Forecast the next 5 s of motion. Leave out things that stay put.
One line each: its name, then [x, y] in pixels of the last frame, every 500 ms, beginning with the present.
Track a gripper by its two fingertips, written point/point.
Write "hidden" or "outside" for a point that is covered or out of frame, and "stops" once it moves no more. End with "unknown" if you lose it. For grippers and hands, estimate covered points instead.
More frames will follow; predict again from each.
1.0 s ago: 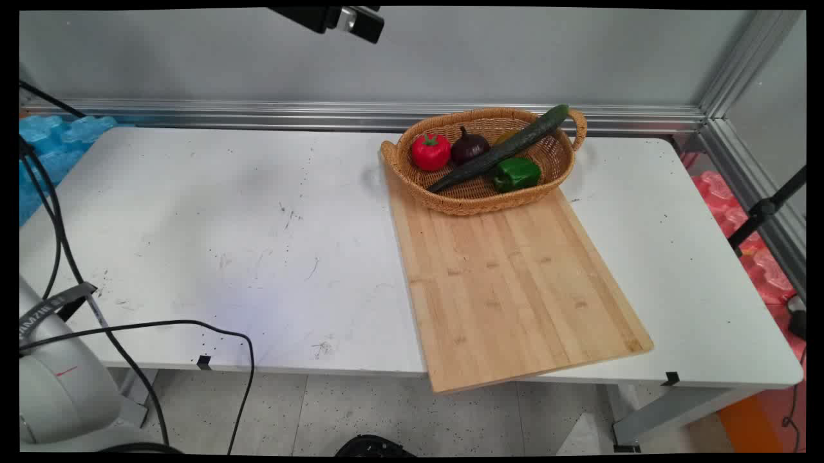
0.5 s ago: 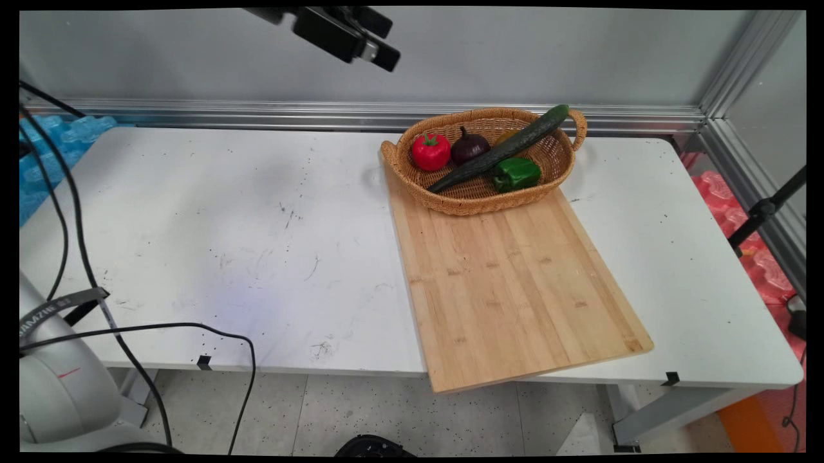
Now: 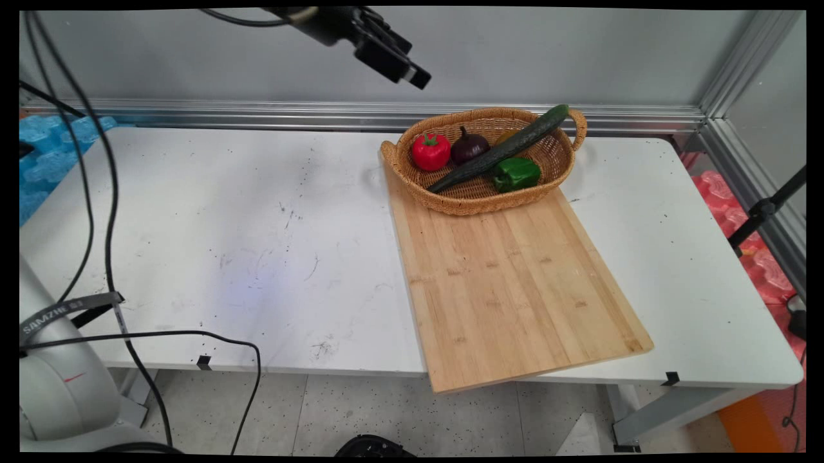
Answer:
long green cucumber: [502, 150] [502, 150] [502, 150] [502, 150] [502, 150] [501, 150] [501, 144] [508, 120] [518, 97] [520, 113] [508, 157]
black robot gripper: [426, 82]/[409, 50] [455, 99]/[441, 84] [492, 116]/[482, 105] [519, 133]/[509, 121] [535, 145]/[523, 127] [537, 147]/[525, 128] [535, 137]/[527, 124] [542, 114]/[533, 101] [553, 92]/[543, 77] [559, 110]/[549, 93] [550, 157]/[541, 137]

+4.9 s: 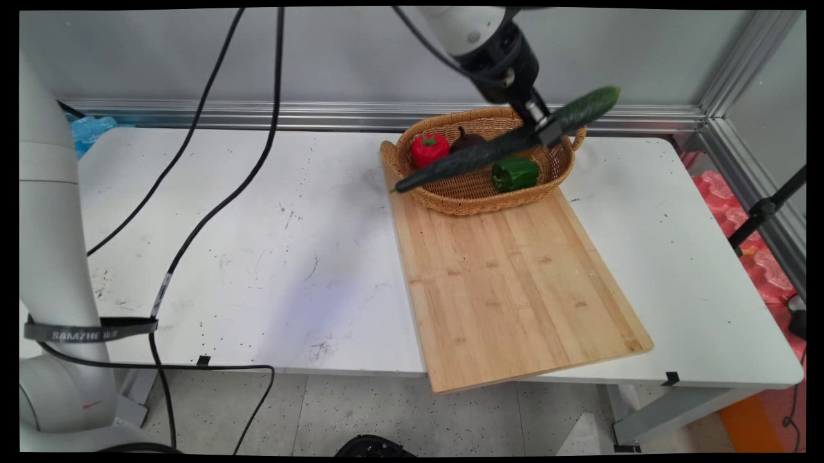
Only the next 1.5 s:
long green cucumber: [512, 141] [496, 198] [486, 227] [483, 243]
black robot gripper: [554, 140]/[545, 121] [539, 200]/[531, 178] [530, 227]/[523, 206] [528, 239]/[520, 220]

